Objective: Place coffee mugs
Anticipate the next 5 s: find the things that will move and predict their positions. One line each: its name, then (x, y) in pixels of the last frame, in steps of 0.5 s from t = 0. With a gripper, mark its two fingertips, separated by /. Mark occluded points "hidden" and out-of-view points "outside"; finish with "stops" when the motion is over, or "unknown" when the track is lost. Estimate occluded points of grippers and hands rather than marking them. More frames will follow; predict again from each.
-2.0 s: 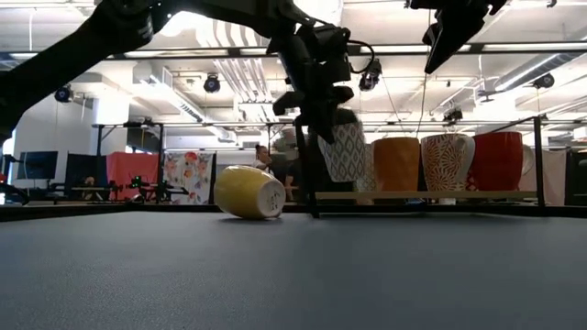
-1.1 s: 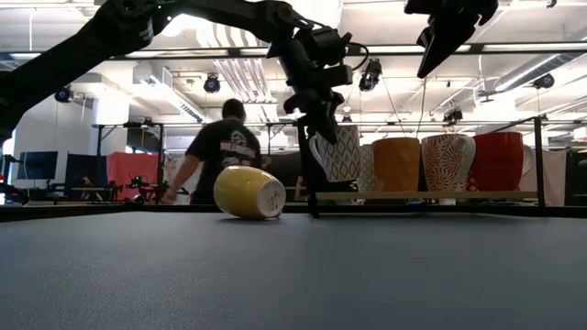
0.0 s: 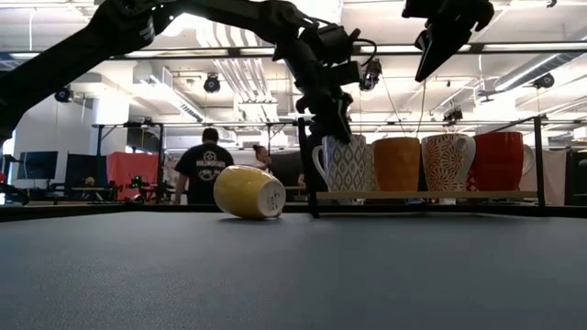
robot's left gripper: (351, 141)/(349, 141) (335, 127)/(333, 126) (328, 95)/(324, 88) (308, 119)/(304, 112) (281, 105)/(279, 100) (281, 99)/(278, 93) (279, 102)/(276, 96) (270, 107)/(268, 102) stops
robot's right gripper: (422, 90)/(420, 91) (417, 90)/(415, 91) (384, 108)/(382, 108) (367, 137)/(365, 136) (363, 149)/(361, 148) (355, 138)/(353, 137) (350, 155)/(348, 153) (343, 149)/(343, 149) (343, 154)/(343, 154) (339, 157)/(339, 157) (340, 157)/(340, 157)

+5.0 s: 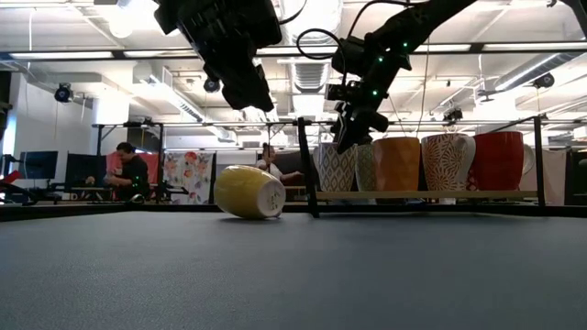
yellow mug: (249, 192) (249, 192) (249, 192) (249, 192) (249, 192) (249, 192) (256, 191) (261, 191) (247, 186) (221, 178) (249, 160)
robot's left gripper: (269, 109)/(266, 103) (271, 111)/(268, 104) (273, 111)/(271, 105) (264, 124)/(261, 119) (219, 160)/(219, 159) (214, 162)/(215, 160) (229, 180)/(230, 177) (240, 200)/(239, 193) (232, 185)/(233, 183) (218, 160)/(218, 159) (246, 139)/(246, 138)
robot's right gripper: (340, 157)/(340, 157) (341, 158)/(340, 158) (339, 157)/(338, 156) (338, 137)/(337, 136) (352, 119)/(352, 119) (358, 118)/(358, 118) (362, 120)/(362, 120) (363, 120)/(363, 120) (369, 123)/(369, 123) (380, 125)/(380, 126) (382, 124)/(383, 125)

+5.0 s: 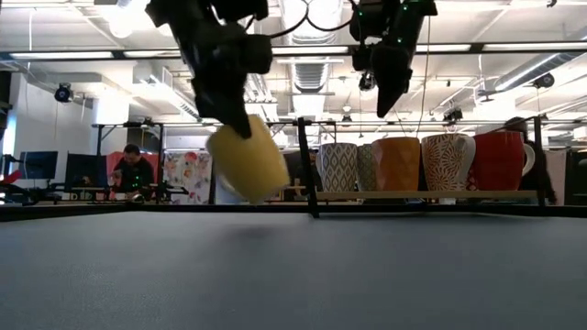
yellow mug: (249, 160) (288, 177) (300, 179) (311, 181) (318, 182) (318, 182) (319, 182) (324, 177) (338, 159) (346, 157) (346, 159)
robot's left gripper: (246, 139)/(246, 138) (287, 161)/(287, 161) (304, 161)/(305, 161) (288, 114)/(289, 112) (238, 118)/(241, 114) (214, 118)/(216, 114) stops
robot's right gripper: (382, 124)/(383, 125) (382, 119)/(382, 120) (385, 119)/(385, 120) (385, 121)/(384, 122) (362, 136)/(357, 136) (345, 134)/(341, 134) (346, 157)/(334, 154) (337, 174)/(335, 173) (352, 146)/(352, 146) (359, 148)/(358, 148) (357, 151)/(357, 150)

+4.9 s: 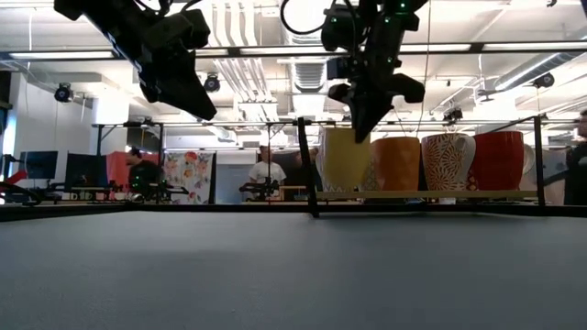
robot's left gripper: (212, 118)/(214, 114) (212, 118)/(214, 114) (212, 118)/(214, 114) (212, 118)/(214, 114) (212, 118)/(214, 114) (213, 115)/(215, 111) (200, 100)/(200, 96) (190, 100)/(189, 94) (180, 121)/(179, 116) (172, 146)/(172, 141) (167, 167)/(167, 164)
robot's right gripper: (357, 150)/(356, 150) (357, 151)/(356, 151) (357, 152)/(355, 151) (356, 151)/(354, 151) (360, 143)/(357, 142) (360, 119)/(358, 119) (381, 90)/(378, 93) (394, 101)/(392, 104) (413, 122)/(410, 125) (432, 152)/(430, 155) (435, 159)/(433, 162)

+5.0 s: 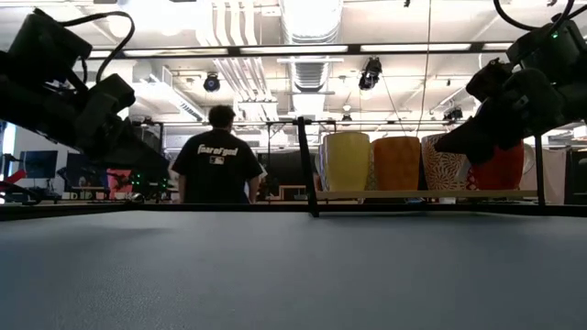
robot's left gripper: (167, 167)/(167, 164) (177, 153)/(178, 149) (177, 102)/(178, 95) (167, 63)/(165, 54) (153, 55)/(151, 45) stops
robot's right gripper: (435, 159)/(433, 162) (435, 159)/(433, 161) (435, 136)/(432, 139) (441, 95)/(438, 99) (455, 60)/(451, 65) (462, 48)/(458, 53) (457, 56)/(454, 60) stops

